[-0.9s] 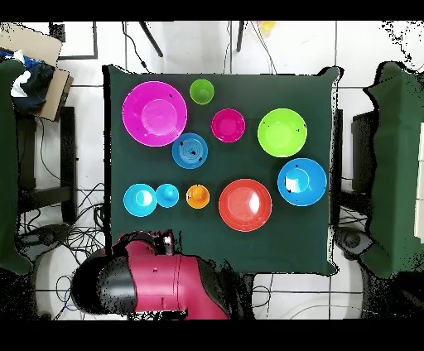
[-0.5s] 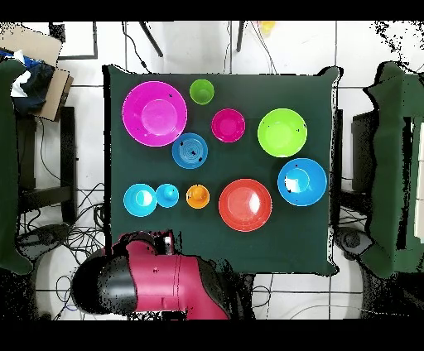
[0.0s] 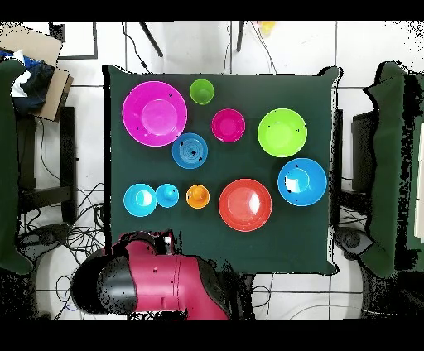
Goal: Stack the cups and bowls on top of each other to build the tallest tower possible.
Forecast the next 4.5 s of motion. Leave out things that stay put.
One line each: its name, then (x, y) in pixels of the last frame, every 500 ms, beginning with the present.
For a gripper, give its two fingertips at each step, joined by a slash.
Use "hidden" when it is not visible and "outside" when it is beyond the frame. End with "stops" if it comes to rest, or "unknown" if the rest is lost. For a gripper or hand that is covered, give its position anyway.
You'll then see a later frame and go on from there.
gripper: (153, 230)/(169, 229) (153, 229)/(169, 228) (154, 229)/(169, 228) (155, 229)/(170, 228) (169, 232)/(185, 232) (173, 231)/(189, 232) (176, 220)/(191, 222) (162, 229)/(177, 231) (145, 227)/(162, 228) (156, 204)/(173, 206)

